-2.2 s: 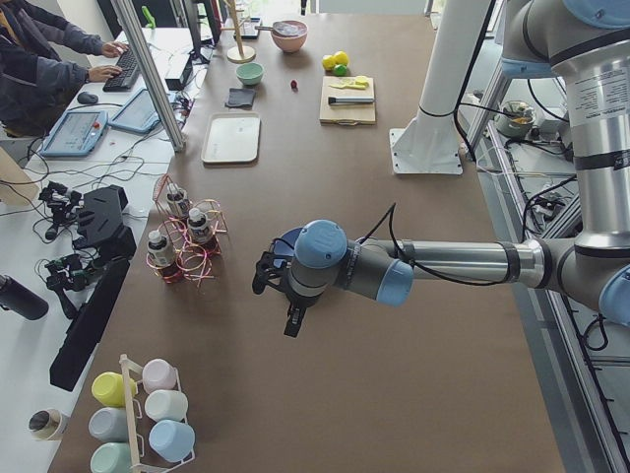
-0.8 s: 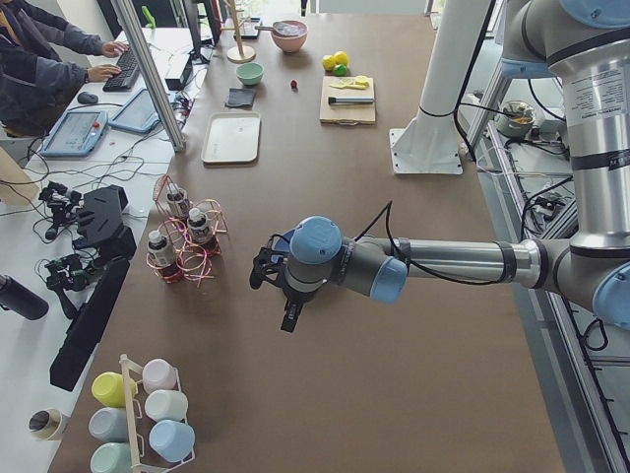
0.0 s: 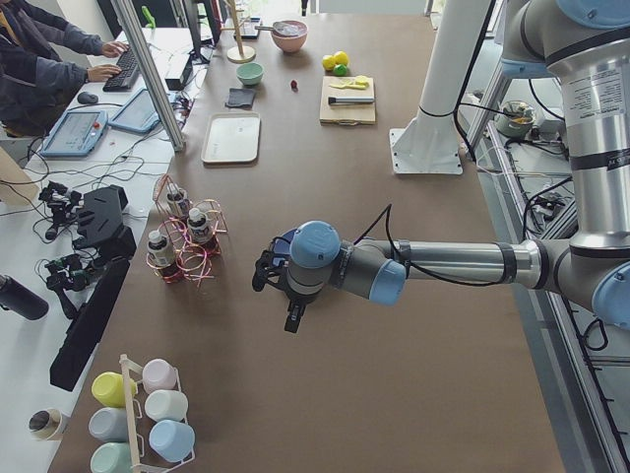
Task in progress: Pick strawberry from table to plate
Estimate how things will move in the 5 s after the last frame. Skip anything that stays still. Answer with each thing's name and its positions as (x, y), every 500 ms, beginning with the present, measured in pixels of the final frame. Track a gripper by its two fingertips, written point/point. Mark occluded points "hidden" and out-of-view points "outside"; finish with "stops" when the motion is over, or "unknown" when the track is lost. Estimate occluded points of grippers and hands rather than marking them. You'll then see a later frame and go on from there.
blue plate: (305, 256) (305, 256) (305, 256) (305, 256) (305, 256) (305, 256) (305, 256) (308, 254) (310, 252) (311, 233) (307, 190)
robot's left gripper: (292, 325)/(301, 291) (295, 304)/(304, 272) (302, 310)/(310, 277) (302, 317)/(310, 284) (302, 316)/(307, 285) (294, 300)/(299, 273) (290, 299)/(295, 276) (294, 298)/(299, 278) (301, 292)/(304, 276) (307, 277)/(307, 274) (294, 224)/(294, 222)
robot's right gripper: (303, 17)/(303, 10) (303, 17)/(303, 10) (306, 18)/(305, 11) (308, 23)/(307, 18) (308, 29)/(307, 23) stops

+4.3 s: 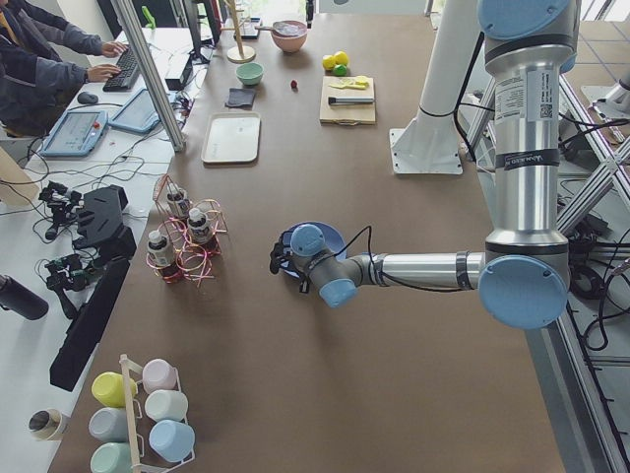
blue plate: (312, 250) (309, 207) (305, 163) (305, 141) (309, 142) stops
robot's left gripper: (306, 284)/(308, 278) (298, 251)/(298, 249) (298, 186)/(298, 185) (308, 157)/(308, 156) (310, 160)/(310, 159) (310, 166)/(309, 153) (306, 172)/(304, 153) (298, 179)/(296, 160) (289, 187)/(288, 168) stops
robot's right gripper: (308, 29)/(307, 23) (309, 29)/(307, 23) (309, 29)/(308, 23) (309, 30)/(308, 24) (309, 30)/(307, 24) (309, 31)/(307, 25) (304, 40)/(303, 34) (295, 61)/(294, 54) (290, 77)/(289, 68) (294, 83)/(292, 74) (296, 87)/(294, 79)

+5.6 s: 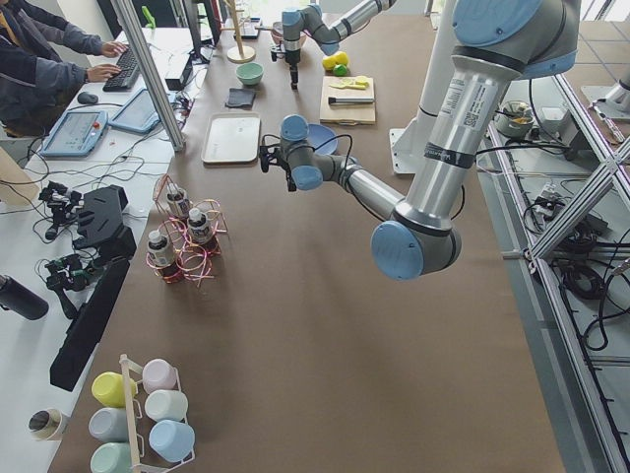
red strawberry: (293, 85) (293, 85) (294, 86) (294, 88) (294, 90) (302, 103) (312, 119) (321, 133) (318, 136) (314, 138) (311, 141)
robot's left gripper: (290, 191)/(288, 171) (289, 192)/(287, 171) (289, 195)/(287, 174) (290, 194)/(288, 174) (295, 219)/(294, 197) (279, 253)/(282, 227) (275, 264)/(279, 237) stops
robot's right gripper: (293, 89)/(292, 81) (294, 88)/(292, 82) (291, 85)/(290, 82) (287, 81)/(287, 78) (292, 88)/(292, 86) (310, 115)/(310, 111) (326, 133)/(326, 129) (319, 135)/(319, 131) (310, 141)/(310, 137) (309, 143)/(310, 137) (298, 129)/(301, 118)

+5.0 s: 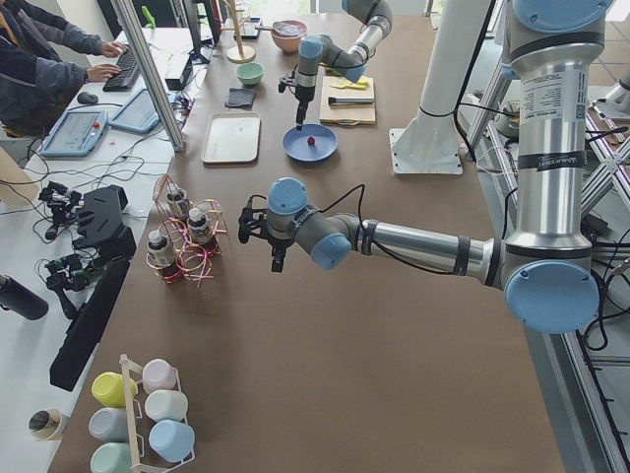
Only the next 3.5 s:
robot's left gripper: (276, 267)/(279, 240) (266, 282)/(271, 254) (265, 289)/(273, 257) (269, 299)/(278, 267) (275, 302)/(284, 269) (277, 305)/(286, 271) (284, 318)/(292, 284) (291, 325)/(299, 291)
robot's right gripper: (298, 129)/(301, 118) (278, 70)/(278, 59) (277, 27)/(275, 19) (289, 6)/outside (293, 3)/outside stops

